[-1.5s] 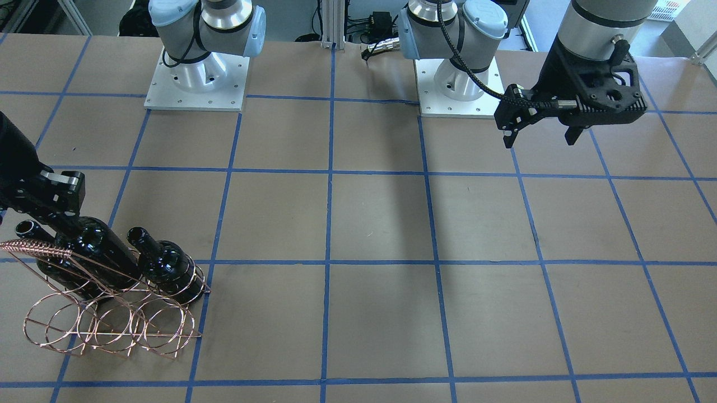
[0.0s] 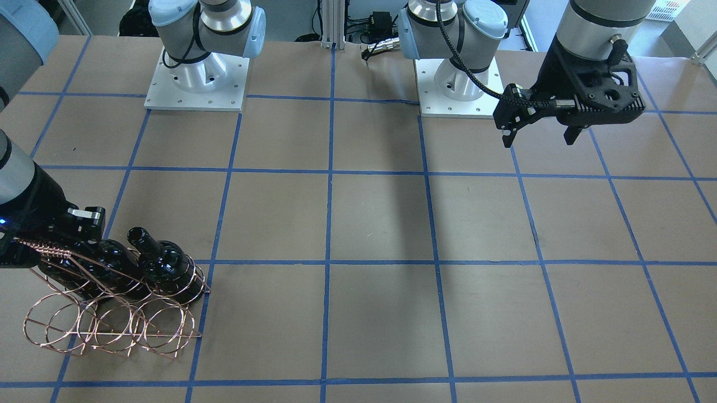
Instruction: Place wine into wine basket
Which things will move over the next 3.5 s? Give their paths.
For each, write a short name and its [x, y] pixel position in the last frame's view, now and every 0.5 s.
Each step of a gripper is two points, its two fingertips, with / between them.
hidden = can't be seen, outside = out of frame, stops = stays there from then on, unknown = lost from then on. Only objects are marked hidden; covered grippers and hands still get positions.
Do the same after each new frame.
robot's left gripper: [564, 141]/[508, 144] [565, 140]/[509, 143] [565, 140]/[509, 143] [564, 141]/[508, 144] [549, 130]/[492, 130] [534, 127]/[477, 124] stops
robot's right gripper: [90, 246]/[68, 246] [101, 241]/[56, 241] [107, 191]/[42, 190] [163, 110]/[96, 111] [177, 94]/[113, 95] [176, 94]/[110, 95] [169, 103]/[101, 100] [169, 111]/[103, 108]

